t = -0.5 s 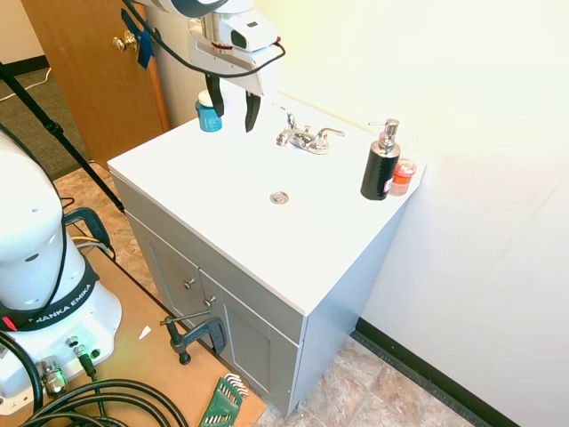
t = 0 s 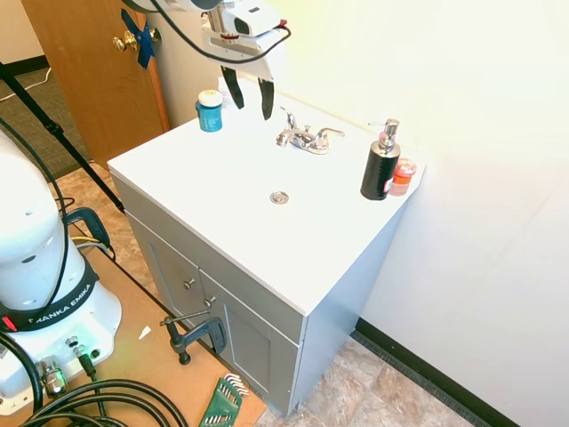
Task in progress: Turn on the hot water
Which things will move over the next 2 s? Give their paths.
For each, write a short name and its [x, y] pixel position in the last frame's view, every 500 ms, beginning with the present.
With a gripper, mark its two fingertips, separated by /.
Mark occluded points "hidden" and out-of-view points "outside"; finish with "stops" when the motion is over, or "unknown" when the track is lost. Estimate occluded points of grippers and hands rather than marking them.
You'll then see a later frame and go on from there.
gripper: [264, 119]/[239, 108] [302, 89]/[282, 85] [296, 91]/[277, 89] [298, 97]/[279, 95] [302, 108]/[284, 106]

